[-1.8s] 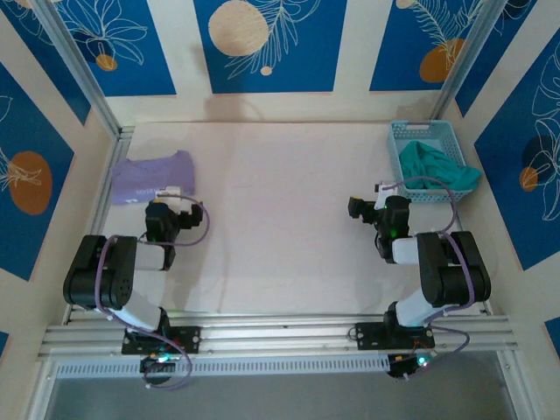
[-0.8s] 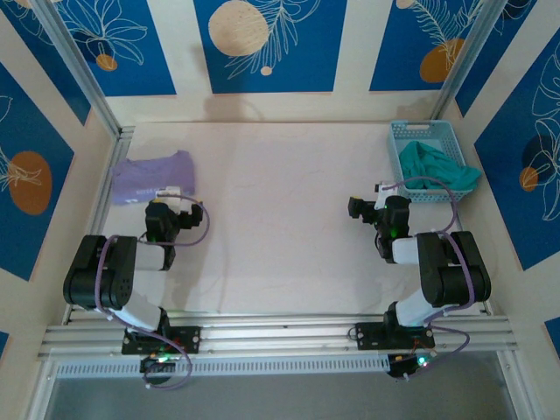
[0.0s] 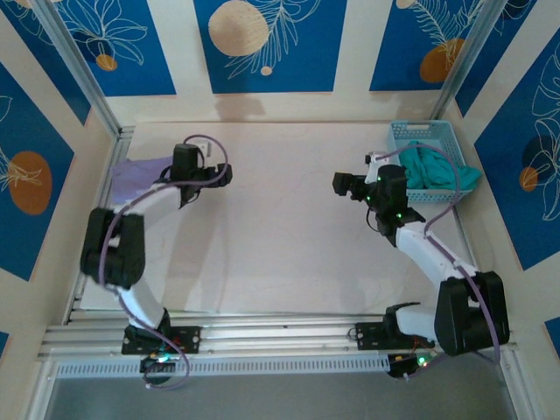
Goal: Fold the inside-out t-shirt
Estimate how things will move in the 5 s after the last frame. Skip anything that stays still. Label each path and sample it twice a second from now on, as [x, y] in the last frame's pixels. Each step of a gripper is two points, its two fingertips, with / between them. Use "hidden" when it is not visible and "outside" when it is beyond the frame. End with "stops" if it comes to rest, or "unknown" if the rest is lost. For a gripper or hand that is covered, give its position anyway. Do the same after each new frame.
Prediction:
teal t-shirt: [433, 168] [433, 168] [433, 168] [429, 157] [404, 128] [295, 191] [256, 214] [258, 213] [265, 211] [270, 178] [267, 189]
folded purple t-shirt: [153, 178] [147, 178] [142, 178] stops
robot's left gripper: [203, 171]/[226, 170] [192, 178]/[212, 171] [181, 176]/[201, 167] [187, 168]/[208, 157] [208, 167]/[228, 161] [169, 173]/[197, 167] [200, 218]/[224, 216] [249, 232]/[262, 234] [243, 192]/[243, 192] [168, 130]/[168, 130] [167, 146]/[167, 146]
robot's right gripper: [340, 174]/[369, 174] [390, 150]/[417, 161] [409, 162]/[435, 173] [420, 168]/[422, 169] [423, 105]/[424, 105] [285, 148]/[292, 147] [295, 218]/[312, 215] [281, 239]/[296, 238] [309, 188]/[309, 188] [365, 124]/[365, 124] [366, 140]/[367, 140]

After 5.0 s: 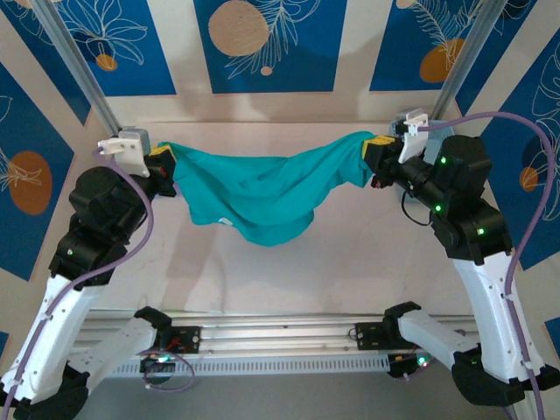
teal t-shirt: [267, 189] [270, 181] [262, 196] [260, 211] [260, 216] [260, 216] [259, 215] [258, 214] [258, 214] [263, 199] [279, 183]
robot's left gripper: [167, 146]/[167, 146] [178, 105]/[178, 105] [172, 100]/[201, 98] [193, 201]/[220, 198] [238, 251]/[262, 257] [236, 265]/[261, 271] [234, 277]/[259, 283] [237, 275]/[266, 283] [232, 272]/[252, 278] [229, 273]/[239, 277] [191, 134]/[191, 134]
robot's right gripper: [366, 140]/[367, 140] [354, 126]/[355, 126] [296, 167]/[296, 166] [261, 217]/[271, 212] [290, 248]/[305, 245] [295, 251]/[300, 250] [290, 232]/[291, 232] [288, 232]/[289, 232] [294, 227]/[294, 227] [295, 217]/[296, 218] [339, 109]/[339, 108]

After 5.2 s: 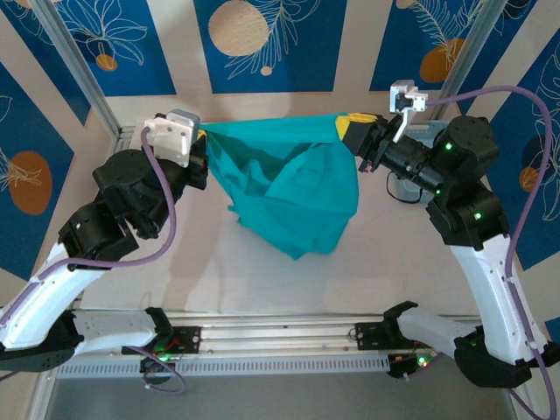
teal t-shirt: [287, 178] [279, 194] [272, 138] [267, 172] [267, 190] [267, 190] [267, 190] [266, 189] [266, 188] [266, 189] [268, 193]
robot's left gripper: [197, 128]/[197, 128] [182, 113]/[182, 113] [163, 65]/[163, 65] [223, 244]/[223, 244] [217, 257]/[237, 262] [261, 241]/[275, 256] [263, 243]/[269, 250] [270, 242]/[270, 242] [266, 218]/[266, 218] [262, 217]/[262, 217] [268, 204]/[268, 204]
robot's right gripper: [339, 118]/[339, 118] [325, 118]/[326, 118] [339, 61]/[339, 61] [326, 196]/[327, 196] [326, 215]/[336, 215] [327, 214]/[338, 215] [327, 215]/[338, 215] [323, 220]/[334, 218] [274, 257]/[279, 249] [269, 240]/[273, 235] [280, 228]/[284, 224]

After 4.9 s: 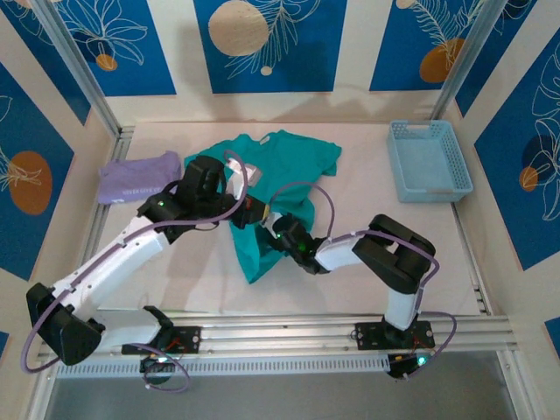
teal t-shirt: [267, 192] [272, 197] [272, 197] [268, 193] [264, 191] [260, 190] [260, 193] [265, 203] [271, 211] [276, 220] [281, 226]
robot's left gripper: [267, 209]/[267, 209] [280, 197]/[280, 197] [287, 198]/[287, 198] [290, 188]/[290, 188] [289, 191]/[289, 191] [276, 170]/[276, 170] [257, 164]/[257, 164] [203, 162]/[203, 162] [204, 176]/[204, 176] [209, 202]/[227, 199] [271, 209]/[280, 210]
robot's right gripper: [273, 223]/[277, 219] [301, 246]/[306, 243] [266, 227]/[278, 216] [269, 215]/[286, 203] [260, 206]/[276, 192] [268, 207]/[285, 195] [280, 205]/[280, 205] [288, 206]/[289, 206] [286, 184]/[286, 184] [293, 194]/[293, 194] [294, 194]/[294, 194]

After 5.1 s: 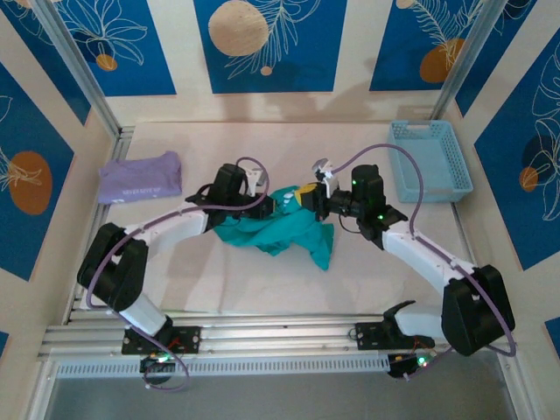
teal t-shirt: [281, 225] [270, 190] [274, 217] [279, 224] [281, 218] [264, 219] [265, 220] [274, 217] [282, 220] [286, 220] [291, 202]
robot's left gripper: [273, 205]/[273, 205] [219, 186]/[219, 186] [218, 226]/[233, 226] [248, 213]/[262, 220] [248, 179]/[248, 179] [252, 166]/[252, 166] [253, 170]/[253, 170] [226, 166]/[226, 166] [217, 197]/[233, 198] [259, 218]/[271, 222] [272, 190]/[272, 190]
robot's right gripper: [297, 192]/[297, 191] [307, 171]/[307, 171] [313, 217]/[314, 217] [316, 222]/[316, 222] [333, 224]/[333, 224] [308, 230]/[318, 220] [273, 209]/[273, 209] [296, 183]/[296, 183] [287, 171]/[287, 171] [286, 172]/[286, 172] [298, 136]/[299, 135]

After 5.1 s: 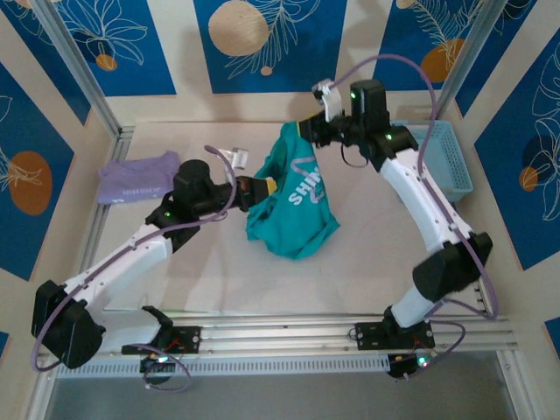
teal t-shirt: [292, 199] [278, 222] [276, 222] [306, 189] [296, 218] [296, 224] [295, 224] [292, 224] stops
robot's left gripper: [274, 184]/[274, 184] [268, 169]/[268, 169] [263, 167]/[263, 167] [202, 133]/[202, 133] [207, 225]/[215, 224] [259, 219]/[276, 231] [275, 214]/[288, 222] [279, 212]/[279, 212] [273, 207]/[273, 207] [273, 207]/[273, 207] [268, 202]/[268, 202]
robot's right gripper: [297, 126]/[302, 123] [296, 211]/[313, 201] [315, 217]/[316, 217] [345, 136]/[345, 136] [300, 202]/[301, 202] [295, 199]/[295, 199] [296, 203]/[296, 203] [300, 199]/[301, 199] [302, 217]/[312, 209] [282, 226]/[287, 221] [292, 212]/[293, 212]

